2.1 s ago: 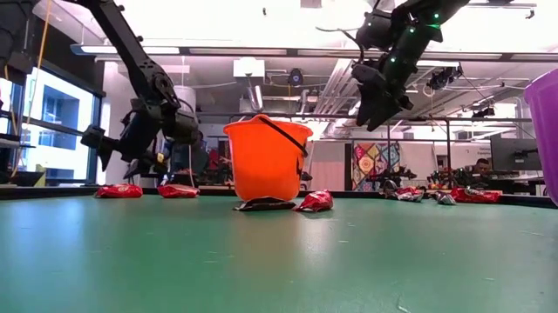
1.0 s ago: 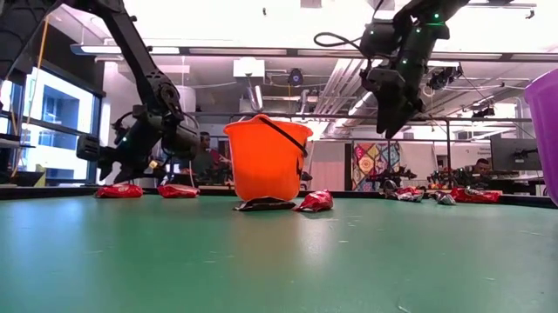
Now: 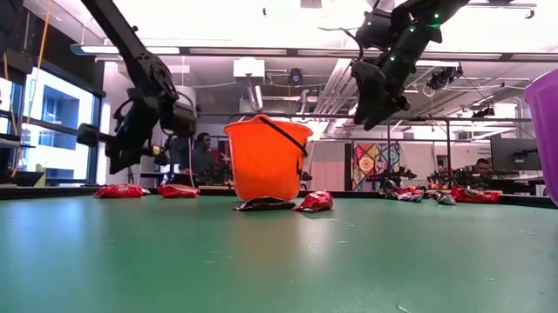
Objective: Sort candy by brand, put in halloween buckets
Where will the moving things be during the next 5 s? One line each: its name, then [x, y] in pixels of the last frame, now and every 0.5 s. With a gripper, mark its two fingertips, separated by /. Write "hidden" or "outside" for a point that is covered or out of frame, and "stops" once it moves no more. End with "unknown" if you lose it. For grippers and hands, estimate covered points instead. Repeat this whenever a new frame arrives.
robot's left gripper: [111, 173]/[112, 173] [110, 180]/[110, 180] [126, 162]/[126, 162] [139, 149]/[139, 149] [151, 151]/[151, 151] [123, 166]/[123, 166] [130, 165]/[130, 165] [159, 154]/[159, 154] [156, 146]/[156, 146] [174, 133]/[174, 133] [129, 158]/[129, 158]
robot's right gripper: [355, 125]/[365, 131] [356, 125]/[367, 132] [358, 125]/[368, 132] [351, 122]/[361, 129] [348, 120]/[358, 127] [348, 120]/[359, 128] [347, 120]/[359, 128] [347, 120]/[359, 128] [345, 118]/[356, 126] [342, 116]/[353, 124] [334, 115]/[345, 123]

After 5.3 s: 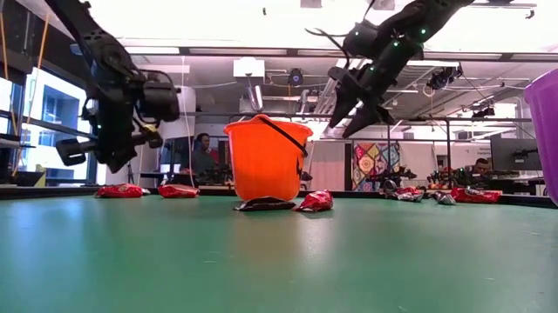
robot's left gripper: [115, 172]/[115, 172] [138, 162]/[138, 162] [136, 174]/[136, 174] [115, 173]/[115, 173] [114, 183]/[114, 183] [117, 181]/[117, 181] [106, 181]/[113, 181] [98, 178]/[114, 179] [103, 182]/[104, 182] [132, 154]/[132, 154] [165, 144]/[165, 144]
robot's right gripper: [331, 129]/[343, 137] [340, 131]/[352, 142] [350, 133]/[361, 143] [349, 136]/[361, 146] [346, 144]/[358, 154] [345, 143]/[357, 154] [345, 143]/[356, 154] [344, 142]/[356, 153] [344, 125]/[354, 137] [343, 99]/[348, 104] [349, 103]/[350, 104]

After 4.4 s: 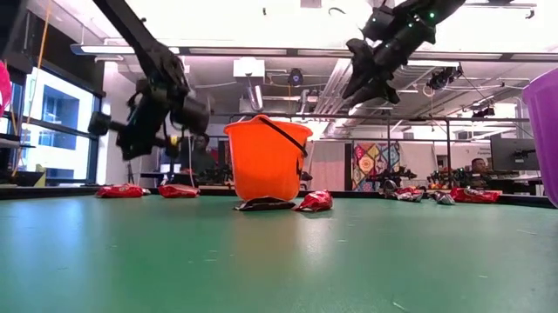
orange bucket: [268, 160] [268, 160] [268, 160] [268, 160] [273, 159] [280, 158] [313, 158] [355, 160] [354, 161] [338, 159] [337, 153]
pink bucket: [4, 89] [4, 89] [7, 98] [10, 121] [11, 127] stops
red wrapped candy: [178, 191] [178, 191] [178, 191] [178, 191] [180, 192] [183, 192] [189, 193] [196, 193] stops
green and white wrapped candy: [142, 191] [142, 191] [142, 191] [142, 191] [148, 192] [156, 192] [164, 193] [171, 193] stops
robot's left gripper: [125, 160]/[125, 160] [180, 147]/[180, 147] [139, 169]/[139, 169] [126, 174]/[126, 174] [122, 197]/[122, 197] [156, 197]/[156, 197] [182, 188]/[182, 188] [187, 129]/[187, 129] [208, 83]/[208, 83] [242, 113]/[242, 113] [303, 127]/[303, 127]
robot's right gripper: [343, 100]/[349, 106] [346, 102]/[346, 102] [353, 103]/[353, 103] [356, 106]/[356, 106] [359, 109]/[359, 109] [359, 109]/[359, 109] [358, 108]/[358, 108] [367, 112]/[367, 112] [385, 113]/[385, 113] [367, 119]/[367, 119] [363, 127]/[363, 127]

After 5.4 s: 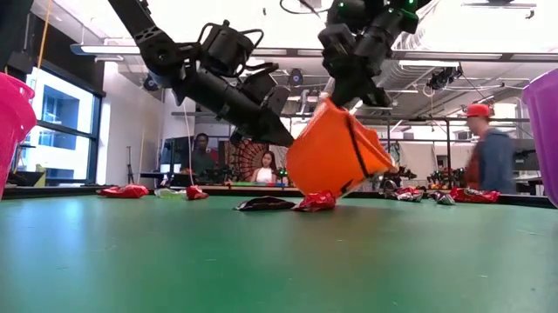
orange bucket: [337, 149] [303, 153] [309, 160] stops
red wrapped candy: [196, 193] [196, 193] [196, 193] [196, 193] [216, 192] stops
green and white wrapped candy: [171, 193] [171, 193] [171, 193] [171, 193] [160, 191] [158, 191] [156, 191] hidden hidden hidden hidden
robot's left gripper: [298, 146]/[298, 146] [260, 171]/[260, 171] [200, 145]/[201, 145] [184, 185]/[193, 186] [177, 194]/[183, 198] [169, 185]/[169, 187] [160, 198]/[155, 201] [167, 181]/[167, 181] [119, 60]/[119, 60] outside [50, 67]/[42, 31]
robot's right gripper: [330, 111]/[330, 111] [308, 97]/[308, 97] [306, 97]/[306, 97] [306, 97]/[306, 97] [306, 97]/[306, 97] [306, 97]/[306, 97] [306, 97]/[306, 97] [306, 98]/[306, 98] [306, 98]/[306, 98] [306, 98]/[306, 98] [320, 66]/[320, 66]

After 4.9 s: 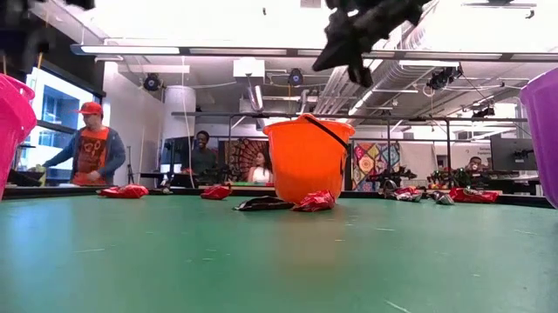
red wrapped candy: [315, 202] [315, 202] [315, 202] [315, 202] [316, 202] [329, 203] [359, 151] [332, 91] [307, 110] hidden hidden
robot's left gripper: [16, 66]/[1, 27] [152, 81]/[167, 59] [174, 119]/[186, 117] [186, 119]/[196, 115] [186, 119]/[195, 116] [186, 119]/[195, 115] [185, 119]/[196, 115] [187, 118]/[200, 113] [200, 112]/[213, 100] stops
robot's right gripper: [313, 71]/[313, 71] [354, 81]/[354, 81] [350, 65]/[351, 65] [307, 154]/[338, 166] [307, 191]/[338, 200] [317, 201]/[335, 205] [399, 155]/[401, 155] [320, 70]/[320, 71] [303, 111]/[308, 114] [329, 99]/[349, 109] [395, 165]/[417, 162]

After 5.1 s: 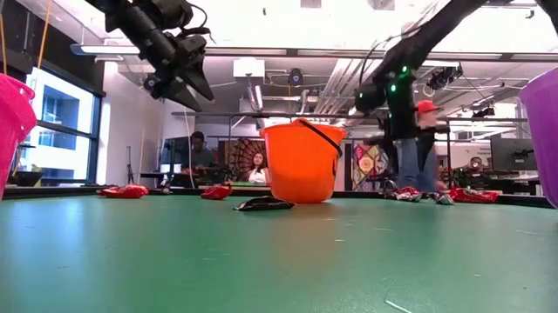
red wrapped candy: [216, 192] [216, 192] [216, 192] [216, 192] [216, 192] [216, 192] [216, 192] [214, 192] [235, 101] [296, 118] hidden
red wrapped candy: [407, 191] [407, 191] [412, 192] [351, 132] [315, 96] hidden hidden hidden hidden hidden hidden
robot's left gripper: [202, 111]/[213, 100] [199, 112]/[212, 103] [199, 112]/[211, 103] [199, 112]/[211, 104] [199, 112]/[211, 103] [203, 110]/[211, 102] [216, 180]/[206, 185] [221, 202]/[215, 205] [244, 105]/[245, 104] [297, 104]/[300, 101] [288, 79]/[296, 71]
robot's right gripper: [398, 174]/[420, 170] [402, 198]/[424, 193] [416, 198]/[419, 197] [407, 160]/[407, 160] [308, 112]/[309, 112] [291, 103]/[309, 118] [295, 64]/[312, 83] [300, 70]/[319, 89] [325, 26]/[342, 46] [336, 40]/[355, 55] [429, 136]/[458, 134]

